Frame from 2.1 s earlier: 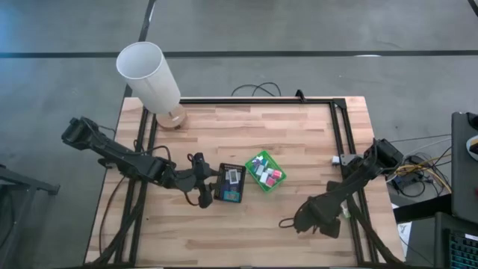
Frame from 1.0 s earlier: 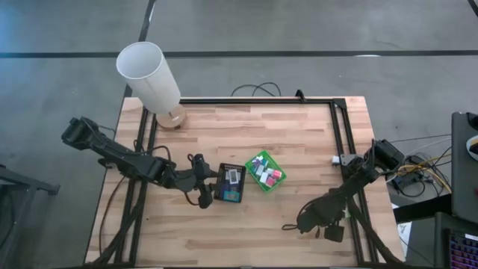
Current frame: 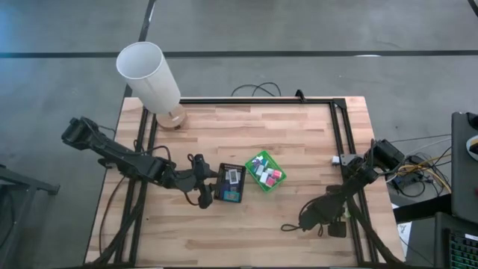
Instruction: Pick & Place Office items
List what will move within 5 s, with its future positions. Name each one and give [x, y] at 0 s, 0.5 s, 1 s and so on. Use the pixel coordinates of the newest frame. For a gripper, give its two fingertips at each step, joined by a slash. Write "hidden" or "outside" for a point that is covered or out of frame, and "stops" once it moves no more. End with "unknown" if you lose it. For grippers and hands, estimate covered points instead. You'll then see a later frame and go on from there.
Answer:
pale green eraser: [345, 211] [345, 211] [345, 211] [345, 211] hidden hidden hidden [284, 176] [267, 171] [260, 170] [259, 170]
robot's right gripper: [344, 222]/[343, 205] [344, 222]/[343, 205] [349, 222]/[349, 206] [349, 219]/[349, 211] [351, 219]/[351, 211] [333, 212]/[333, 204] [298, 189]/[300, 181] [285, 181]/[288, 173] [269, 174]/[272, 166] [266, 175]/[267, 167] [265, 177]/[268, 165]

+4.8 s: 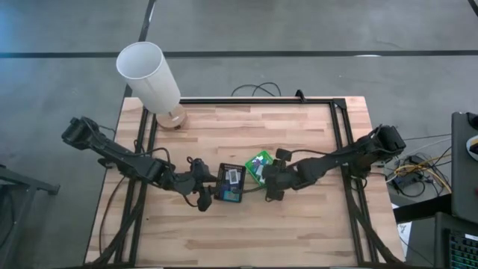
green plastic basket: [265, 171] [265, 171] [265, 171] [265, 171] [265, 171] [265, 171] [264, 167] [262, 162] stops
robot's right gripper: [267, 175]/[269, 167] [265, 178]/[269, 163] [299, 188]/[301, 173] [316, 186]/[317, 172] [330, 181]/[332, 167] [329, 174]/[332, 160] [331, 168]/[334, 155] [332, 167]/[336, 154] [332, 166]/[337, 152] [338, 170]/[343, 156] [333, 169]/[338, 156]

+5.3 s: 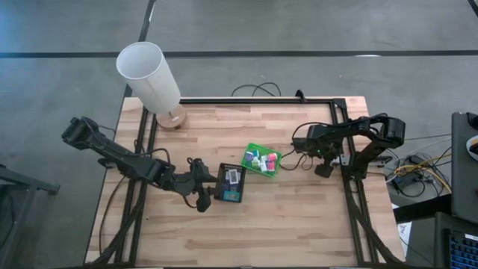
small white and black office item: [335, 161] [335, 161] [335, 158] [335, 156] [328, 151] hidden [270, 144] [266, 156] [265, 158] stops
robot's right gripper: [333, 169]/[338, 156] [333, 167]/[337, 158] [334, 164]/[337, 158] [334, 161]/[336, 154] [315, 147]/[318, 141] [285, 137]/[290, 131] [266, 149]/[270, 142] [264, 161]/[267, 155] [265, 161]/[269, 155] [263, 163]/[267, 157] [260, 165]/[266, 155]

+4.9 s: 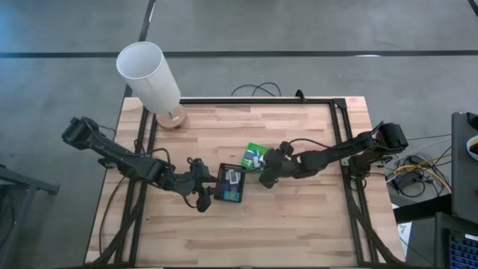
robot's left gripper: [220, 181]/[222, 190] [220, 180]/[222, 190] [218, 177]/[219, 188] [202, 168]/[202, 177] [192, 164]/[192, 173] stops
robot's right gripper: [261, 164]/[266, 156] [260, 182]/[266, 166] [280, 189]/[286, 170] [294, 178]/[301, 161] [299, 187]/[297, 168] stops

